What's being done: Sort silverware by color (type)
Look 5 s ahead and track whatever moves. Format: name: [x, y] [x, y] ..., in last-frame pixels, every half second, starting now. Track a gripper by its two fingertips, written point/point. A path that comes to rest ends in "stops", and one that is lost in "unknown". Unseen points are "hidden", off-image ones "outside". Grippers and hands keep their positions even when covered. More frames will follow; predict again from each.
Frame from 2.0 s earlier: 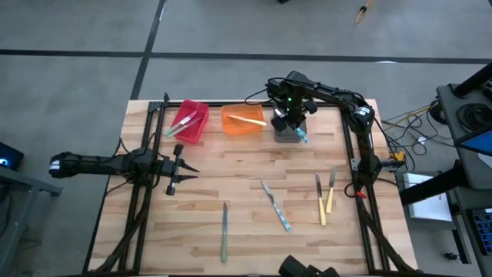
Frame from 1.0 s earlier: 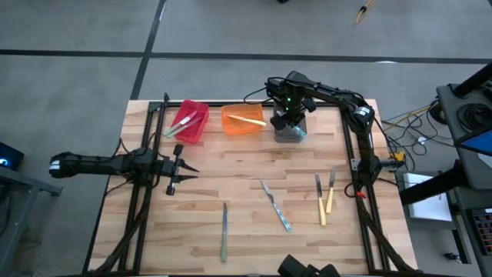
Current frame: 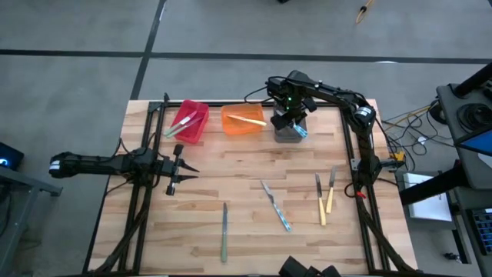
robot's left gripper: [199, 173]/[199, 177] [199, 173]/[199, 177] [200, 173]/[199, 177] [200, 169]/[200, 173] [200, 169]/[200, 173] [200, 169]/[200, 173] [200, 166]/[200, 169] [200, 166]/[200, 169] [200, 164]/[200, 167] stops
robot's right gripper: [291, 128]/[296, 126] [290, 125]/[293, 123] [283, 118]/[286, 115] [261, 132]/[263, 129] [246, 158]/[247, 154] [248, 171]/[249, 167] [250, 174]/[252, 171] [246, 175]/[247, 171] [241, 176]/[242, 173] [241, 177]/[242, 174] [237, 176]/[239, 172]

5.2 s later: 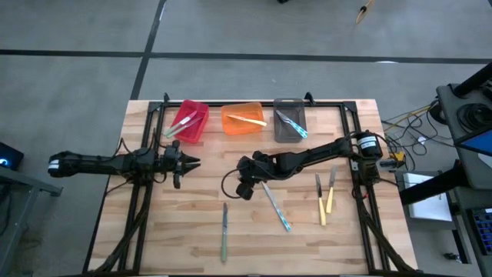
yellow-handled knife: [320, 200] [320, 200] [320, 200] [320, 200] [320, 200] [320, 200] [319, 200] [311, 199] [288, 189] [255, 168] [239, 158]
robot's right gripper: [238, 179]/[239, 176] [267, 198]/[269, 195] [284, 207]/[287, 203] [310, 193]/[312, 191] [317, 193]/[322, 191] [316, 200]/[324, 197] [314, 203]/[321, 200] [309, 201]/[311, 201] [289, 191]/[290, 191] [250, 165]/[251, 164] [239, 152]/[239, 151]

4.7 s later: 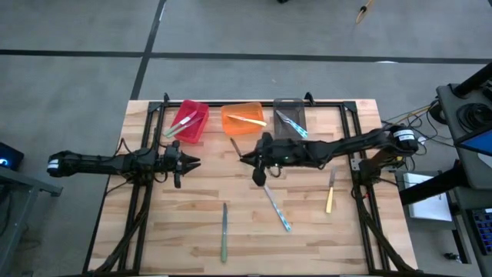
yellow-handled knife: [243, 160] [237, 156] [221, 139] [232, 127] [240, 114] [249, 106] [253, 105] [251, 107] [250, 111] stops
robot's right gripper: [241, 158]/[241, 158] [236, 155]/[236, 154] [222, 138]/[222, 138] [226, 122]/[226, 121] [232, 117]/[232, 116] [251, 108]/[251, 108] [253, 103]/[253, 103] [253, 109]/[253, 109] [251, 112]/[251, 111] stops

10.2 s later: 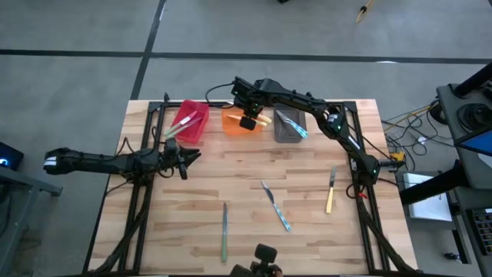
robot's left gripper: [200, 151]/[201, 153] [200, 151]/[201, 153] [200, 151]/[201, 154] [202, 161]/[203, 163] [204, 173]/[205, 175] [205, 186]/[205, 189] [217, 201]/[217, 204] [221, 194]/[221, 198] [221, 186]/[221, 189] [203, 185]/[203, 187] [201, 184]/[202, 185]
robot's right gripper: [249, 113]/[250, 111] [248, 113]/[249, 111] [247, 112]/[249, 108] [239, 120]/[240, 117] [233, 135]/[233, 132] [229, 156]/[230, 153] [231, 181]/[232, 178] [240, 193]/[241, 189] [247, 191]/[247, 188] [250, 192]/[250, 189] [259, 195]/[260, 192]

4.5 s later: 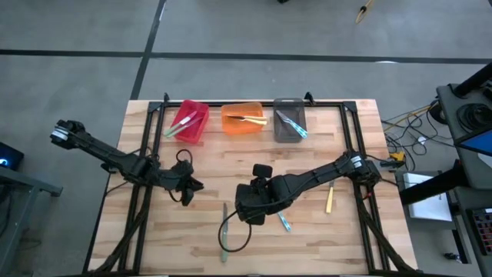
robot's left gripper: [203, 185]/[203, 187] [201, 184]/[202, 185] [203, 176]/[203, 178] [207, 169]/[207, 171] [202, 186]/[201, 188] [200, 187]/[199, 188] [200, 183]/[199, 185] [201, 178]/[200, 180] stops
robot's right gripper: [250, 192]/[250, 189] [259, 195]/[260, 192] [259, 189]/[260, 186] [257, 185]/[257, 182] [256, 182]/[257, 180] [267, 194]/[267, 192] [279, 206]/[280, 203] [281, 205]/[283, 202] [280, 203]/[284, 199] [275, 200]/[280, 197] [274, 214]/[279, 210]

